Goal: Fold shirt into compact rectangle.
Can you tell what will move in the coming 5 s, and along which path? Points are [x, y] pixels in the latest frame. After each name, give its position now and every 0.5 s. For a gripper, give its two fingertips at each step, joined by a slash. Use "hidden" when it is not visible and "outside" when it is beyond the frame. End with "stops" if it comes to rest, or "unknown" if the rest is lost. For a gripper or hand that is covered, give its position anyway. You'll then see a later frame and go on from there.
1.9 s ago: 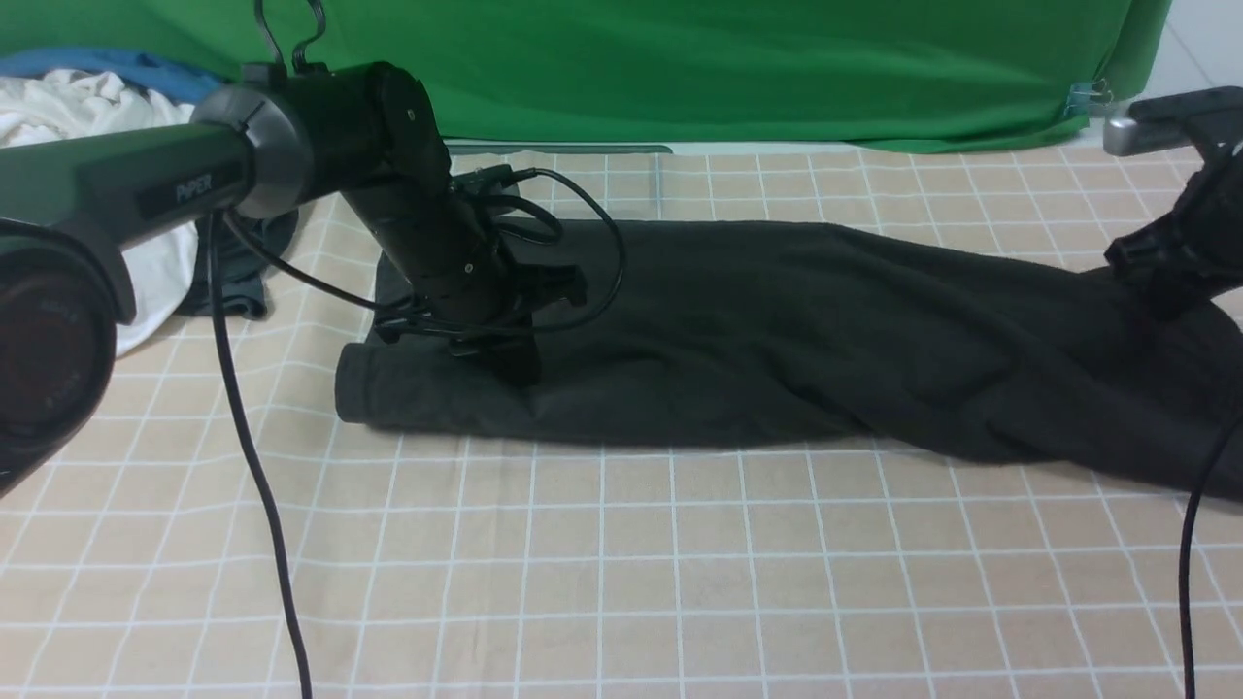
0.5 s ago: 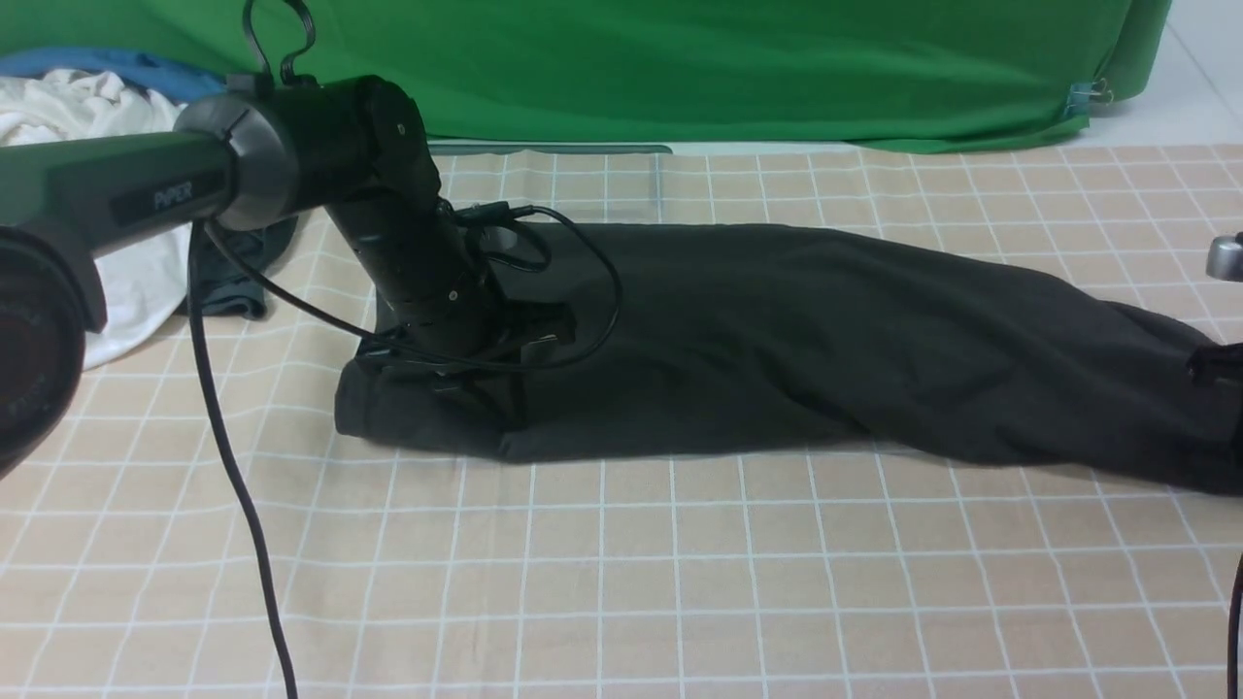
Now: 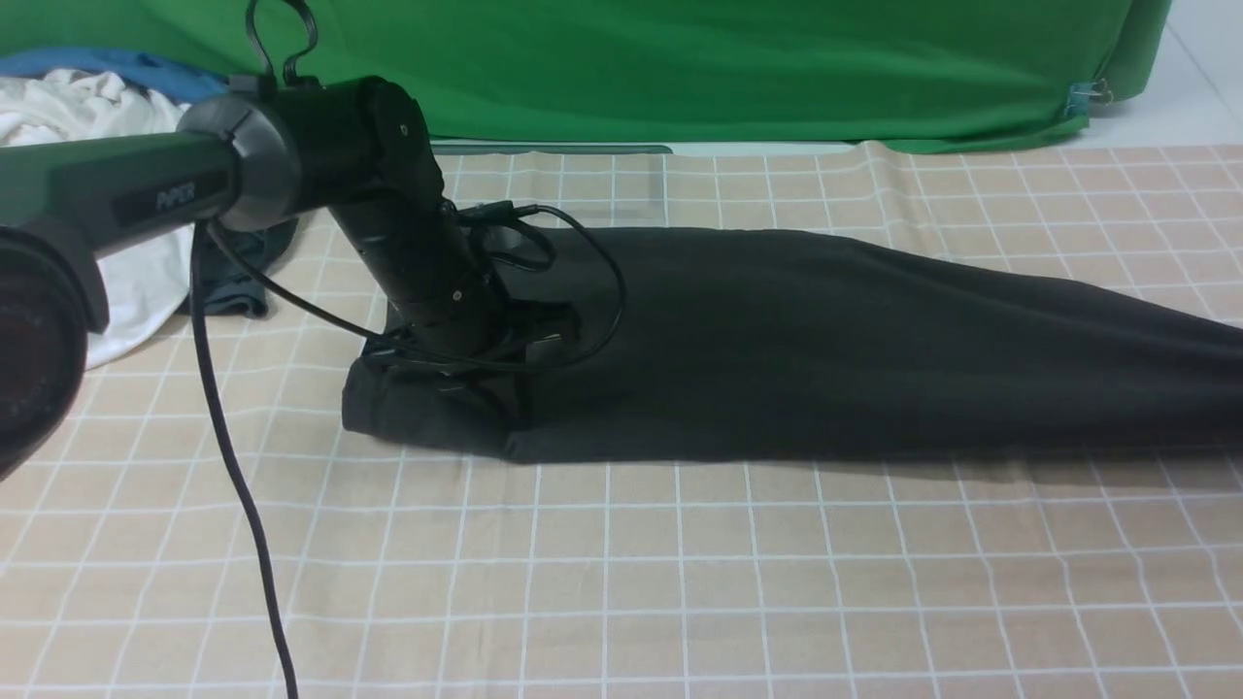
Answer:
dark grey shirt: [820, 351] [820, 359] [822, 363] [827, 362] [832, 362] [819, 358] [777, 350] [736, 342] [701, 340] [676, 345] [651, 350]
robot's left gripper: [518, 420]/[520, 419] [493, 420]/[495, 420] [483, 363]/[485, 363] [483, 362]/[485, 362] [485, 358]/[487, 358] [551, 355]/[552, 355] [417, 397]/[419, 397] [398, 280]/[400, 280] [370, 213]/[373, 212] [372, 211]/[374, 210] [421, 215]/[423, 214]
robot's right gripper: outside outside outside outside outside outside outside [1031, 152]/[1044, 158] [603, 161]/[617, 166] [464, 223]/[506, 238] [651, 131]/[668, 133]

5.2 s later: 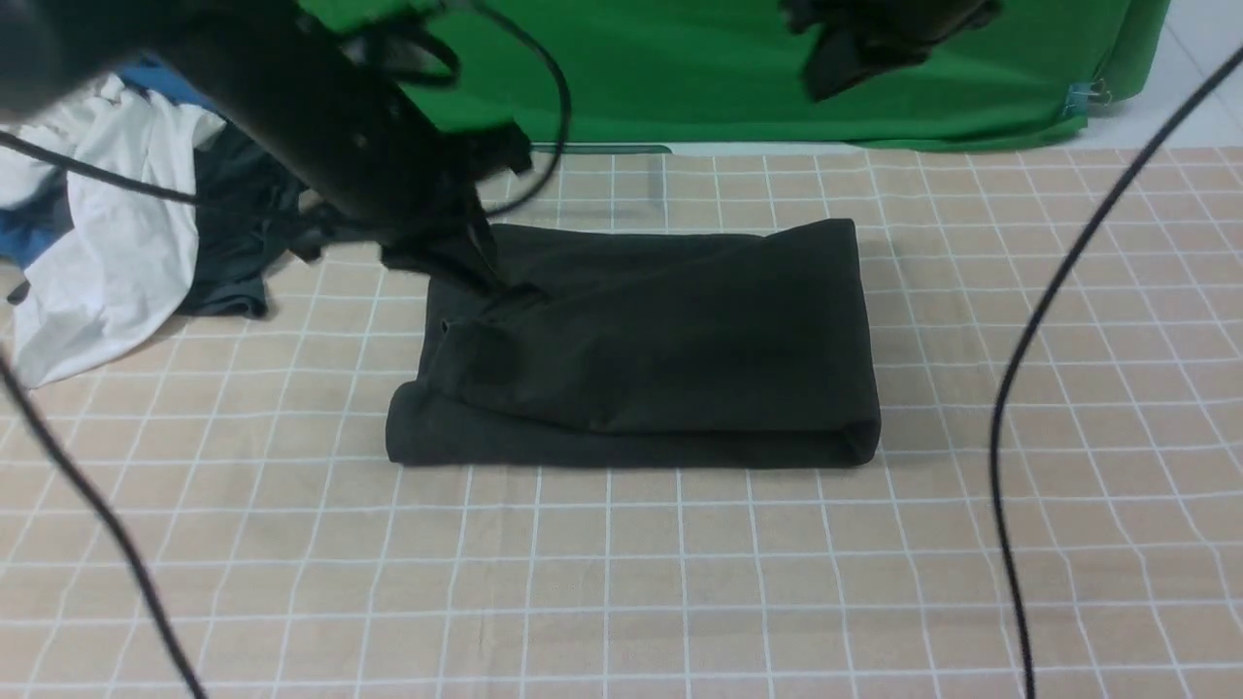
robot's left gripper: [497, 281]/[499, 280] [452, 396]/[454, 395] [458, 259]/[460, 258] [416, 317]/[464, 307] [461, 313]/[467, 312] [456, 267]/[462, 266] [445, 257]/[459, 256] [388, 232]/[413, 231] [503, 380]/[504, 380] [407, 348]/[409, 348] [397, 400]/[407, 398]
robot's right gripper: [819, 73]/[824, 73] [994, 110]/[1000, 110] [1035, 51]/[1041, 50] [1034, 52]/[1039, 51] [1033, 52]/[1039, 51] [1032, 47]/[1038, 46] [1032, 45]/[1037, 44] [1013, 47]/[1019, 46] [1010, 47]/[1016, 47] [1010, 93]/[1015, 93] [996, 261]/[1024, 260]

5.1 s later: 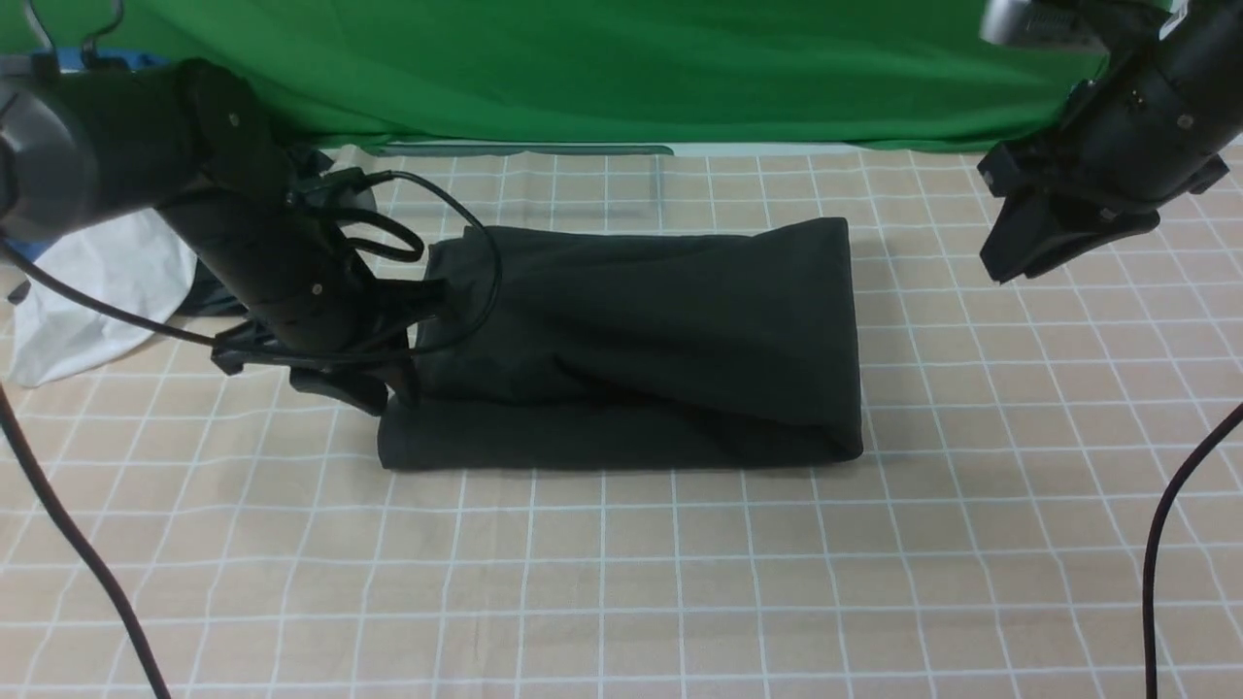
dark grey shirt: [633, 349] [633, 349] [627, 353] [621, 370] [616, 429] [616, 490] stops
robot's left gripper: [385, 399]/[413, 393] [391, 434]/[442, 427] [403, 424]/[413, 423] [400, 426]/[410, 425] [350, 492]/[361, 491] [306, 578]/[359, 570] [196, 372]/[198, 371] outside outside outside outside
robot's right gripper: [990, 257]/[1023, 256] [943, 259]/[977, 255] [864, 365]/[933, 357] [804, 436]/[826, 432] [885, 489]/[897, 486] [867, 570]/[917, 546] [1053, 151]/[1060, 148] outside outside outside outside

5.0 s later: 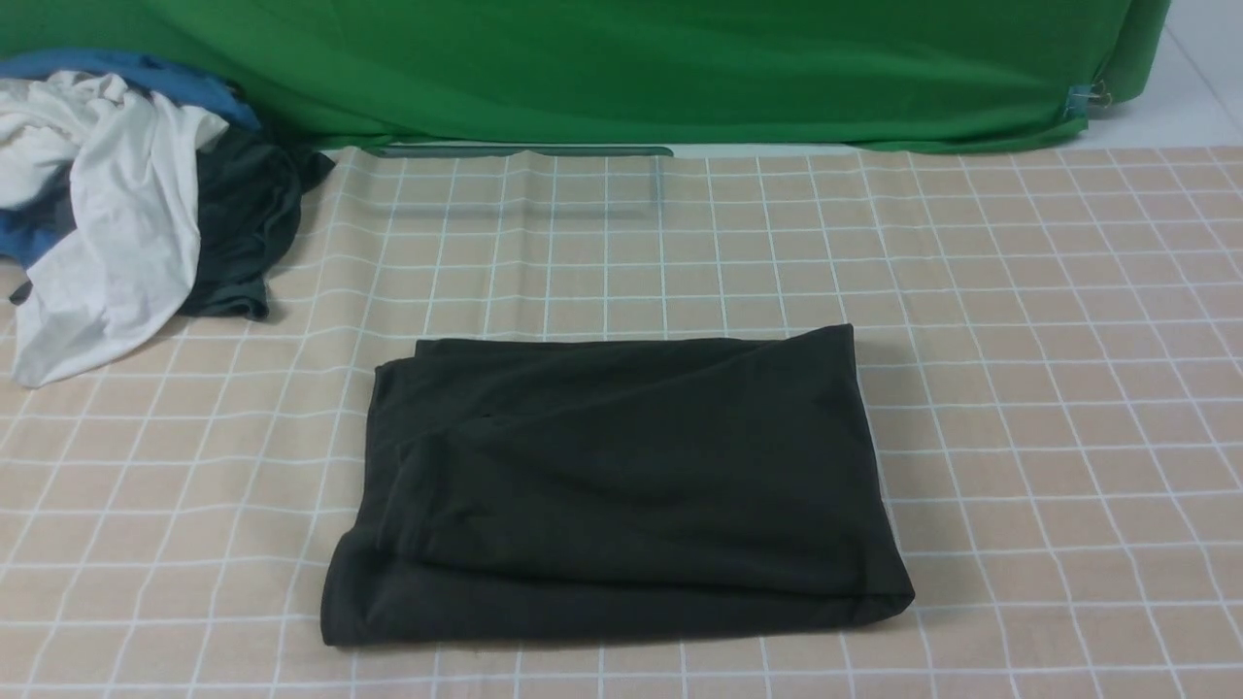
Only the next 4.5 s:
robot's left gripper: outside [26, 584]/[28, 584] [69, 607]/[72, 606] stops

